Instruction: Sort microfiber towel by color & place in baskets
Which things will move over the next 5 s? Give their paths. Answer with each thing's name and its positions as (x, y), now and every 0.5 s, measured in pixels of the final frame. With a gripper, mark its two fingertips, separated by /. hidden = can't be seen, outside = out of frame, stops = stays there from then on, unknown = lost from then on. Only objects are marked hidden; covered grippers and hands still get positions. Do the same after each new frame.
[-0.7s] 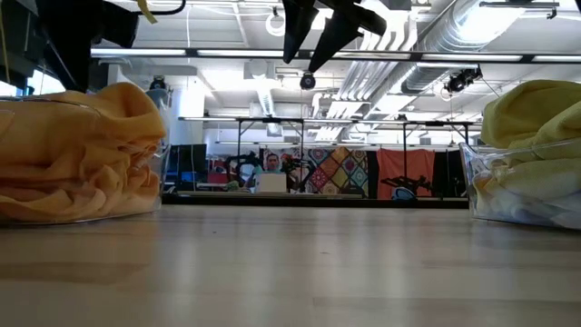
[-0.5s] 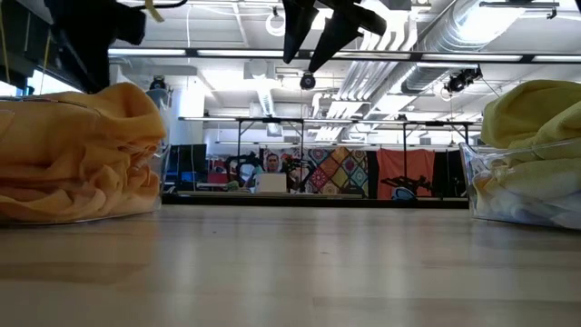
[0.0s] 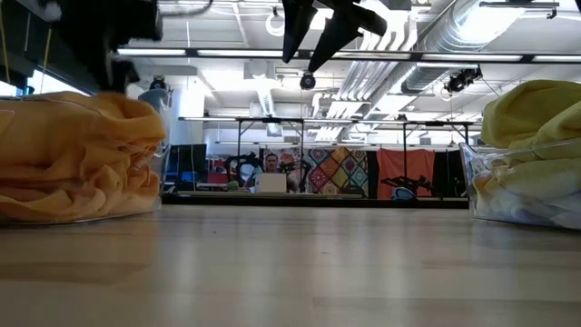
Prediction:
orange microfiber towel: (80, 128) (77, 129) (75, 130) (71, 131) (66, 132) (62, 133) stops
clear plastic basket of orange towels: (80, 163) (79, 163) (79, 163) (76, 163) (71, 163) stops
robot's left gripper: (127, 103)/(113, 84) (93, 169)/(84, 169) (100, 108)/(95, 102) (126, 136)/(118, 133) (92, 162)/(86, 164) (101, 112)/(100, 104) (117, 96)/(117, 95) (148, 57)/(148, 57) (169, 39)/(169, 39) (176, 32)/(176, 32) (177, 25)/(177, 25)
robot's right gripper: (289, 62)/(312, 70) (289, 63)/(312, 71) (289, 64)/(312, 71) (289, 64)/(312, 71) (291, 66)/(314, 73) (311, 79)/(327, 83) (350, 91)/(350, 91) (390, 109)/(390, 109) (440, 75)/(440, 75) (452, 73)/(452, 73) (453, 82)/(453, 82)

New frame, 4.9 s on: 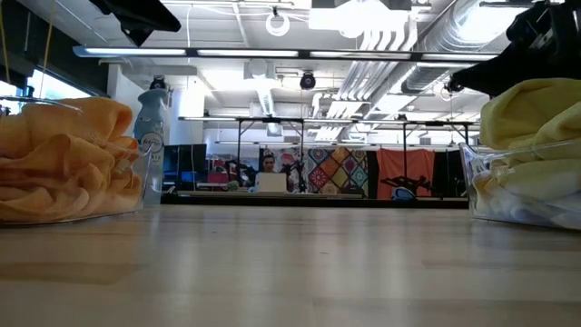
robot's left gripper: (177, 29)/(177, 29) (168, 14)/(168, 14) (157, 11)/(157, 11) (126, 16)/(126, 16) (105, 25)/(105, 25) (128, 59)/(128, 59) stops
robot's right gripper: (453, 78)/(453, 78) (455, 91)/(455, 91) stops

